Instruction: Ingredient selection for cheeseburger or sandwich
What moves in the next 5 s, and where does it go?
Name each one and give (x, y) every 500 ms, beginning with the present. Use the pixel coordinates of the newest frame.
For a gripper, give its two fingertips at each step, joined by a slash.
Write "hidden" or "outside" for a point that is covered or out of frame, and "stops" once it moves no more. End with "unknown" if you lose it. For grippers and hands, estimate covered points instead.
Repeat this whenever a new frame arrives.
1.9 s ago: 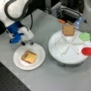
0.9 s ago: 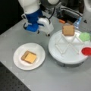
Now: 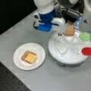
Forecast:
gripper: (49, 33)/(59, 35) (55, 33)/(66, 37) (58, 33)/(70, 37) (60, 34)/(71, 39) (63, 37)/(75, 42) (63, 38)/(75, 43) (64, 39)/(75, 44) (63, 40)/(75, 44) (63, 41)/(75, 46) (63, 42)/(74, 46) (63, 43)/(74, 46)

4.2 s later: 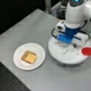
brown bread slice: hidden hidden hidden hidden hidden (57, 33) (56, 34) (55, 35) (55, 35) stops
red tomato slice: (87, 51) (87, 51) (87, 50) (88, 49) (88, 45) (87, 41) (87, 40) (86, 38) (86, 38) stops
gripper: (63, 42)/(74, 47) (63, 42)/(75, 46) (62, 43)/(74, 46) (62, 44)/(74, 46) (62, 45)/(74, 45) (62, 46)/(74, 44) (63, 47)/(73, 43) (63, 48)/(73, 43) stops

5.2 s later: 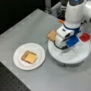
gripper: (64, 48)/(73, 43) (62, 46)/(73, 43) (61, 45)/(73, 43) (61, 45)/(73, 43) (60, 45)/(72, 42) (60, 44)/(72, 41) (60, 43)/(72, 40) (58, 40)/(71, 39) (58, 34)/(72, 37) (54, 30)/(66, 34) (50, 27)/(59, 30)

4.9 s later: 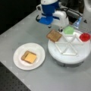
gripper: (50, 28)/(60, 31) (48, 26)/(56, 28) (47, 25)/(53, 24) (46, 26)/(52, 23) (46, 29)/(50, 25) (47, 31)/(51, 25) (47, 33)/(50, 26) (48, 34)/(51, 28) (50, 36)/(52, 29) (50, 37)/(53, 30) (51, 37)/(54, 30)

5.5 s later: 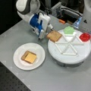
brown bread slice: (54, 36) (54, 36) (54, 36) (53, 33) (50, 31) (42, 29) (38, 31) (35, 35) (33, 39) (32, 47) (31, 49)
gripper: (51, 36)/(54, 30) (52, 34)/(52, 32) (52, 33)/(52, 32) (51, 31)/(51, 30) (47, 28)/(48, 27) (39, 26)/(39, 25) (34, 27)/(35, 26) (32, 30)/(33, 29) (31, 36)/(32, 35) (31, 44)/(32, 44) (29, 46)/(30, 46)

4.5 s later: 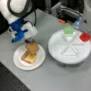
brown bread slice: (32, 47) (31, 49) (29, 51) (28, 53) (29, 54) (29, 54) (29, 54) (30, 55) (35, 58) stops
gripper: (31, 44)/(32, 44) (29, 46)/(30, 46) (27, 48)/(28, 48) (26, 50)/(27, 50) (27, 51)/(28, 50) (27, 51)/(28, 51) (27, 51)/(28, 51) (27, 51)/(28, 50) (24, 50)/(30, 49) (22, 49)/(29, 47) (21, 42)/(28, 41)

